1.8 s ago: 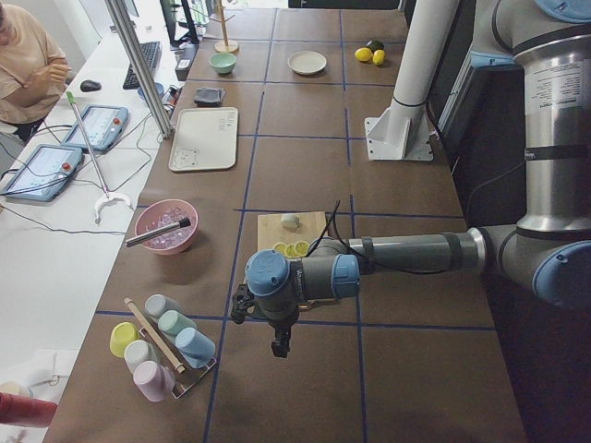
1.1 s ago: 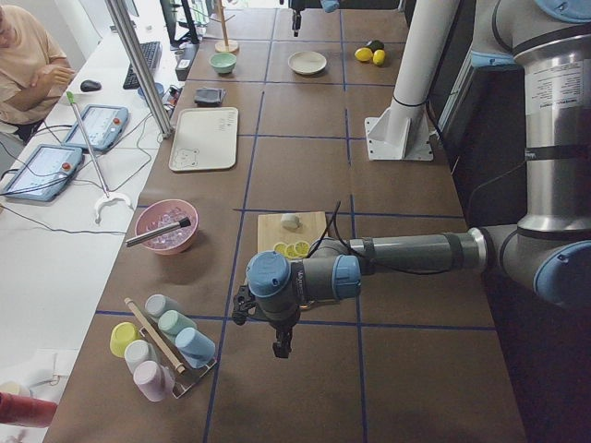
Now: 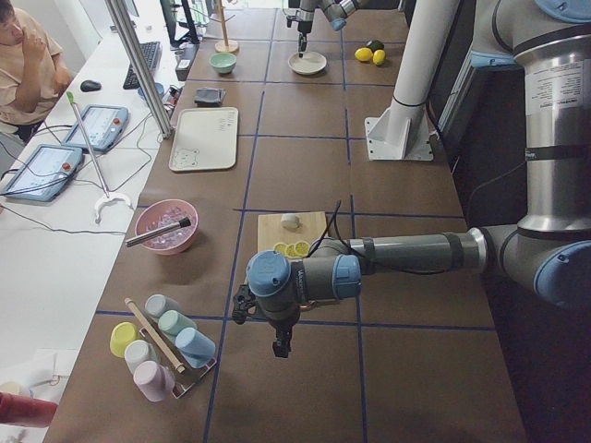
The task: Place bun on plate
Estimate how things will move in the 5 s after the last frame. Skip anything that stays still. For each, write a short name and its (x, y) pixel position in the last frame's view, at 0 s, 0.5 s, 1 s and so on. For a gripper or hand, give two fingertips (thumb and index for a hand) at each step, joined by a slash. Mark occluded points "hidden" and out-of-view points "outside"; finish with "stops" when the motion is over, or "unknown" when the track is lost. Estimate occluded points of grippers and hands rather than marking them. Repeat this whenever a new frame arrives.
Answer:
round cream plate: (307, 63) (306, 64) (298, 69) (286, 77) (283, 107) (285, 121) (288, 127) (291, 134) stops
hand on the left: (28, 39)/(27, 30) (27, 39)/(27, 31) (31, 45)/(32, 41) (37, 56)/(42, 56) (47, 99)/(53, 101) (50, 111)/(56, 113) (49, 112)/(55, 114) (49, 113)/(55, 115) (49, 80)/(54, 79) (50, 44)/(53, 39) (48, 30)/(51, 24)
robot's left gripper: (287, 349)/(293, 315) (287, 348)/(293, 314) (287, 348)/(293, 313) (286, 348)/(293, 313) (286, 347)/(292, 312) (286, 347)/(292, 312) (286, 347)/(293, 313) (278, 328)/(287, 296) (280, 279)/(288, 250) (267, 244)/(276, 219) (266, 214)/(275, 193)
robot's right gripper: (302, 58)/(301, 54) (303, 56)/(303, 56) (298, 57)/(298, 57) (284, 69)/(284, 69) (281, 97)/(281, 97) (291, 119)/(291, 119) (294, 123)/(294, 122) (292, 112)/(294, 104) (279, 84)/(280, 74) (276, 54)/(275, 43) (295, 24)/(294, 15)

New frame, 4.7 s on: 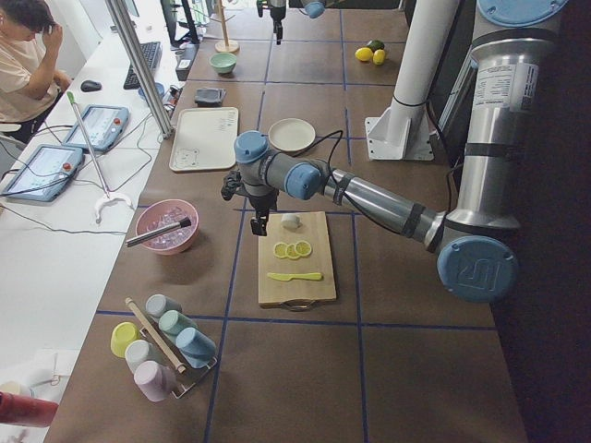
small white bun: (290, 221) (290, 221) (290, 221) (290, 221) (290, 221) (290, 221) (290, 221) (290, 210) (289, 189) (291, 173) (293, 158)
hand on the left: (50, 31)/(53, 25) (47, 29)/(49, 23) (46, 28)/(48, 22) (47, 29)/(49, 23) (48, 30)/(51, 24) (47, 29)/(49, 22) (54, 59)/(59, 57) (57, 92)/(64, 94) (50, 108)/(57, 109) (48, 111)/(54, 113) (46, 111)/(52, 114)
robot's left gripper: (264, 233)/(273, 209) (269, 210)/(278, 190) (274, 216)/(283, 197) (280, 228)/(287, 209) (284, 230)/(290, 212) (286, 231)/(291, 214) (288, 229)/(292, 218) (291, 223)/(293, 219) (290, 198)/(291, 193) (291, 153)/(292, 149) (295, 131)/(295, 127)
robot's right gripper: (281, 43)/(278, 32) (301, 18)/(302, 10) (306, 14)/(307, 6) stops

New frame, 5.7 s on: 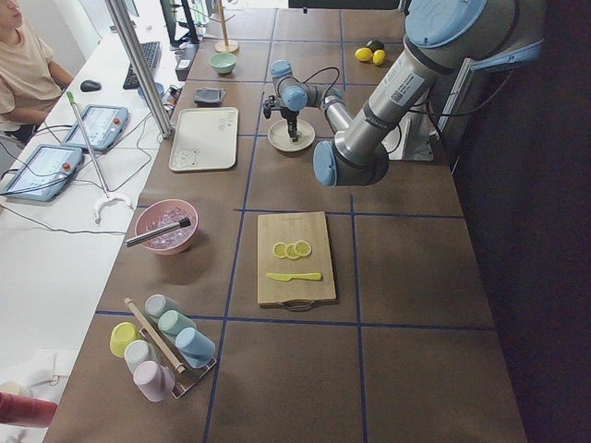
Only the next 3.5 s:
hand on the right: outside outside outside outside outside outside (36, 103)/(40, 113) (20, 101)/(18, 111)
robot's left gripper: (296, 142)/(297, 136) (296, 142)/(297, 128) (296, 144)/(297, 128) (281, 188)/(289, 171) (269, 264)/(280, 239) (279, 319)/(286, 286) (286, 327)/(291, 293) (286, 328)/(292, 294)

